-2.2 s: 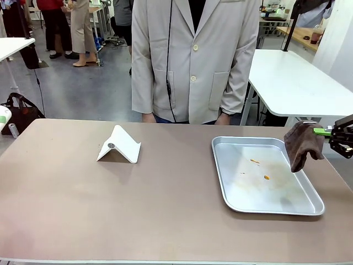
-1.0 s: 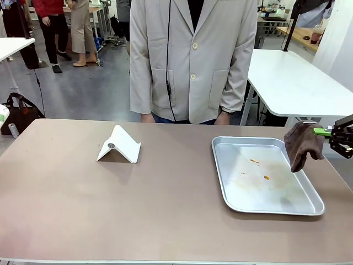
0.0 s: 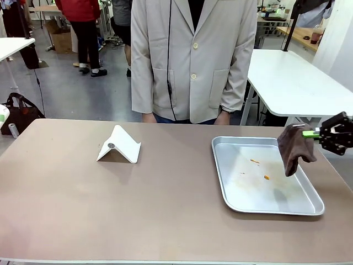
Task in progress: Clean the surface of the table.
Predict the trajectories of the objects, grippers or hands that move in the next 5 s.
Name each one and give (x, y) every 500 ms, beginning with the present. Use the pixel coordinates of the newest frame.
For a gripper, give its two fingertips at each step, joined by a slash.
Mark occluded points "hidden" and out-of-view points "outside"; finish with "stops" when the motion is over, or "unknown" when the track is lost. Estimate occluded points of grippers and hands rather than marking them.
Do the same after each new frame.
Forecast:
brown cloth: (295, 147) (294, 150) (291, 154) (281, 161) (268, 164) (255, 166) (241, 169) (235, 171) (239, 169) (248, 165) (259, 157)
robot's right gripper: (302, 138)/(302, 136) (290, 140)/(289, 139) (297, 146)/(295, 145) (278, 158)/(276, 157) (260, 164)/(258, 163) (245, 166)/(243, 165) (230, 170)/(228, 169) (225, 172)/(223, 171) (229, 171)/(228, 170) (245, 165)/(243, 164) (261, 151)/(260, 149)

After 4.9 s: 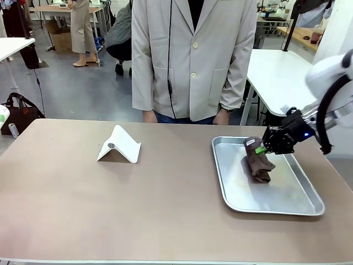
brown cloth: (258, 160) (263, 147) (288, 142) (301, 142) (313, 142) (323, 142) (323, 142) (324, 142) (311, 137) (265, 122) (212, 125)
pink lint roller with black handle: (0, 115) (0, 115) (0, 115) (0, 115) (0, 115) (0, 115) (0, 115) (0, 115) (1, 105) (19, 88) (59, 86)
robot's left gripper: outside outside outside outside outside outside outside outside outside outside (38, 71)/(38, 78)
robot's right gripper: (259, 154)/(257, 153) (268, 138)/(268, 136) (295, 130)/(296, 127) (327, 131)/(328, 129) (337, 131)/(339, 129) (334, 133)/(335, 131) (334, 133)/(336, 131) (334, 133)/(336, 131) (323, 129)/(324, 126) (270, 106)/(271, 104) (211, 113)/(211, 111)

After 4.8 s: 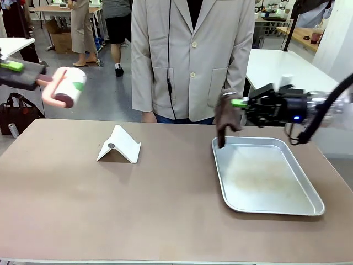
brown cloth: (228, 116) (188, 138) (191, 140) (188, 144) (181, 152) (179, 155) stops
pink lint roller with black handle: (44, 82) (81, 93) (91, 102) (93, 108) (115, 119) (125, 130) (129, 133) (130, 136) (129, 138) stops
robot's left gripper: (19, 71)/(21, 78) (62, 78)/(60, 85) (75, 89)/(73, 95) (77, 93)/(74, 98) (105, 107)/(101, 111) (120, 114)/(115, 117) (124, 118)/(119, 120) (127, 123)/(122, 125) (125, 123)/(120, 125) (122, 124)/(117, 126) (122, 124)/(117, 127)
robot's right gripper: (234, 106)/(234, 103) (190, 127)/(190, 125) (192, 130)/(192, 127) (190, 134)/(189, 132) (182, 142)/(182, 140) (179, 146)/(179, 144) stops

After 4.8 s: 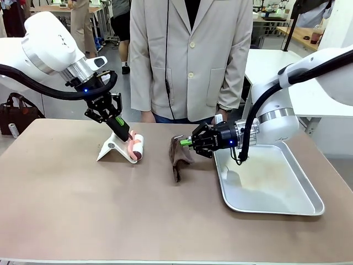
pink lint roller with black handle: (127, 139) (126, 139) (125, 139) (125, 139) (124, 139) (123, 139) (121, 137) (121, 137) (122, 139) (122, 137) (121, 134)
robot's left gripper: (122, 124)/(117, 127) (121, 125)/(116, 128) (118, 127)/(113, 130) (117, 128)/(113, 131) (117, 128)/(113, 132) (115, 127)/(111, 131) (113, 125)/(109, 128) (114, 125)/(110, 129) (115, 126)/(111, 129) (116, 124)/(106, 131) (112, 122)/(97, 132)
robot's right gripper: (181, 146)/(181, 144) (180, 146)/(180, 144) (180, 147)/(180, 145) (181, 147)/(180, 145) (181, 147)/(180, 145) (181, 147)/(180, 145) (181, 148)/(181, 146) (182, 148)/(181, 146) (183, 147)/(182, 145) (188, 155)/(184, 135) (189, 156)/(184, 139)

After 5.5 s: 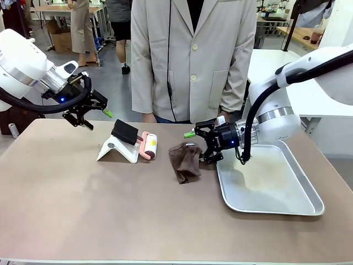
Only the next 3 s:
brown cloth: (185, 161) (186, 162) (191, 163) (195, 164) stops
robot's left gripper: (111, 117)/(94, 128) (108, 112)/(91, 124) (89, 95)/(75, 112) (13, 98)/(17, 124) outside (1, 120)/(15, 147) (1, 121)/(14, 148)
robot's right gripper: (192, 158)/(185, 137) (194, 158)/(185, 137) (204, 145)/(186, 131) (231, 143)/(218, 123) (294, 176)/(293, 147) (316, 161)/(327, 131) (318, 164)/(328, 133)

